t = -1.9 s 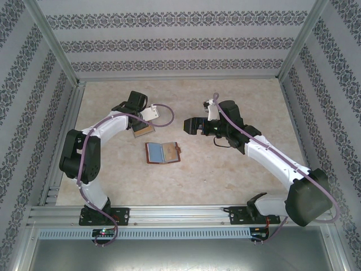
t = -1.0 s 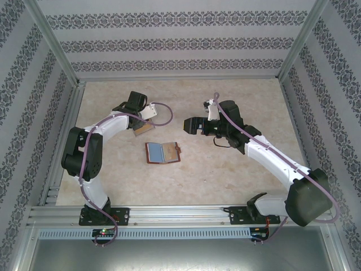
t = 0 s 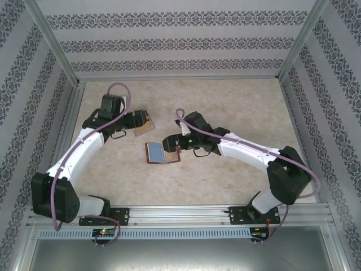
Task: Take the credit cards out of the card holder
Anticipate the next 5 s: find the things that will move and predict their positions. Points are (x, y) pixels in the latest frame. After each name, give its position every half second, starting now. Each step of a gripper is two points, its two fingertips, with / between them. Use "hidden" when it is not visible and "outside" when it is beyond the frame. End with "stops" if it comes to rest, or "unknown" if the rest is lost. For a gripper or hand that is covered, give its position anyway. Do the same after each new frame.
robot's left gripper: (127, 121)/(143, 118) (148, 149)/(148, 149) (152, 155)/(152, 155) (152, 156)/(152, 156) (153, 156)/(153, 156) (153, 156)/(153, 156) (153, 156)/(153, 156) (144, 154)/(144, 154) (147, 154)/(147, 154) (149, 157)/(149, 157) (149, 157)/(149, 157)
robot's right gripper: (165, 145)/(181, 142) (163, 151)/(168, 150) (168, 152)/(173, 151) (172, 151)/(178, 151) (170, 152)/(176, 152) (166, 151)/(172, 151) (160, 147)/(166, 148) (154, 150)/(161, 152) (157, 148)/(162, 149) (160, 149)/(165, 151) (160, 150)/(164, 151)

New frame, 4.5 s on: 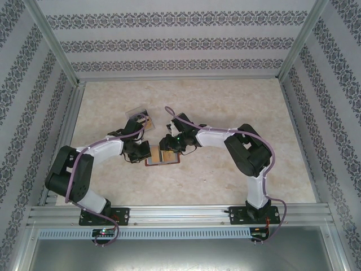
orange card with black stripe: (157, 154) (157, 154) (157, 154) (161, 152) (166, 146) (169, 138) (171, 131) (168, 128) (165, 125) (163, 124) (152, 119)
robot's left gripper: (149, 157)/(149, 157) (149, 157)/(149, 157) (149, 157)/(149, 157) (149, 157)/(149, 157) (149, 157)/(149, 157) (146, 146)/(153, 142) (155, 131)/(158, 127) (157, 129)/(160, 125) (160, 127)/(162, 124) (161, 125)/(161, 125) (150, 119)/(150, 119)
robot's right gripper: (160, 149)/(165, 150) (160, 150)/(164, 151) (160, 152)/(163, 152) (166, 151)/(166, 151) (176, 145)/(177, 145) (179, 138)/(179, 138) (176, 129)/(176, 129) (174, 125)/(174, 125) (171, 124)/(171, 124) (170, 123)/(173, 126) (175, 121)/(184, 128)

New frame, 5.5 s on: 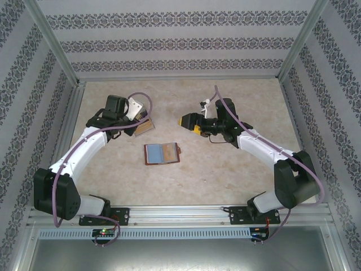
brown leather card holder: (162, 154) (162, 154) (162, 154) (162, 154) (162, 154) (162, 154) (162, 154) (162, 154) (162, 154) (167, 153) (170, 152)
orange card with black stripe: (141, 114) hidden hidden hidden hidden hidden (142, 123) stops
orange printed credit card: (169, 152) (169, 152) (169, 152) (169, 152) (169, 152) (169, 152) (169, 152) (169, 152) (169, 152) (174, 151) (178, 150)
robot's left gripper: (135, 121)/(135, 121) (138, 118)/(138, 118) (143, 118)/(143, 118) (142, 120)/(143, 121) (142, 124)/(143, 125) (139, 123)/(141, 125) (134, 109)/(144, 121) (120, 118)/(140, 118) (133, 153)/(137, 150) (144, 155)/(144, 155) (152, 152)/(152, 152)
robot's right gripper: (179, 123)/(189, 128) (181, 122)/(191, 127) (183, 122)/(193, 128) (184, 123)/(193, 129) (183, 123)/(193, 129) (183, 123)/(193, 130) (182, 125)/(192, 131) (167, 143)/(182, 145) (158, 151)/(173, 151) (159, 152)/(175, 153) (165, 149)/(181, 149)

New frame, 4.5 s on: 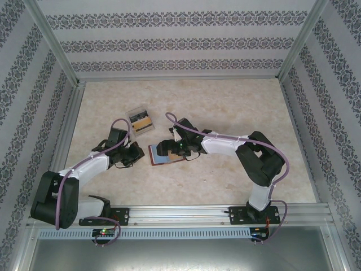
robot's left gripper: (144, 155)/(144, 155) (152, 152)/(152, 152) (158, 156)/(158, 156) (156, 159)/(156, 159) (157, 157)/(157, 157) stops
robot's right gripper: (159, 152)/(175, 153) (164, 149)/(181, 149) (166, 148)/(183, 148) (168, 149)/(185, 150) (170, 150)/(187, 151) (172, 152)/(189, 152) (171, 152)/(188, 153) (171, 150)/(188, 150) (172, 149)/(189, 149) (172, 151)/(189, 151) (170, 152)/(187, 152)

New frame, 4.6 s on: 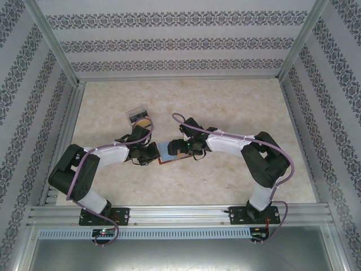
orange printed credit card: (181, 149) (177, 149) (173, 150) (170, 150) (170, 150) (170, 151) (172, 150) (175, 150) (178, 148) (183, 147) (184, 148)
robot's right gripper: (172, 152)/(189, 152) (169, 151)/(186, 151) (162, 150)/(178, 151) (164, 150)/(175, 150) (171, 149)/(178, 149) (171, 148)/(175, 148) (172, 148)/(175, 149) (177, 148)/(177, 148) (185, 147)/(185, 147) (187, 142)/(187, 143) (184, 143)/(186, 144)

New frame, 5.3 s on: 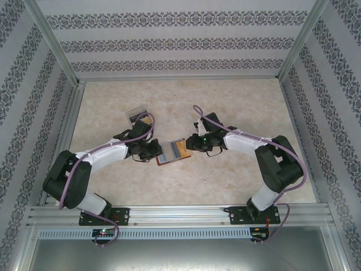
orange printed credit card: (184, 148) (184, 148) (183, 148) (182, 145) (182, 141) (182, 137) (175, 126) (171, 120) (170, 120) (162, 116) (151, 112)
robot's left gripper: (160, 154)/(161, 153) (175, 152)/(176, 152) (177, 154)/(178, 154) (177, 154)/(178, 154) (176, 154)/(178, 153) (165, 134)/(171, 132) (162, 130)/(166, 127) (165, 122)/(167, 119) (167, 120)/(167, 120) (161, 114)/(161, 114) (147, 120)/(147, 120)
robot's right gripper: (187, 147)/(191, 148) (188, 151)/(193, 152) (188, 152)/(190, 152) (186, 150)/(187, 151) (186, 148)/(187, 148) (186, 141)/(187, 141) (179, 130)/(179, 130) (176, 125)/(176, 125) (175, 123)/(176, 125) (179, 123)/(187, 129) (183, 125)/(194, 129)

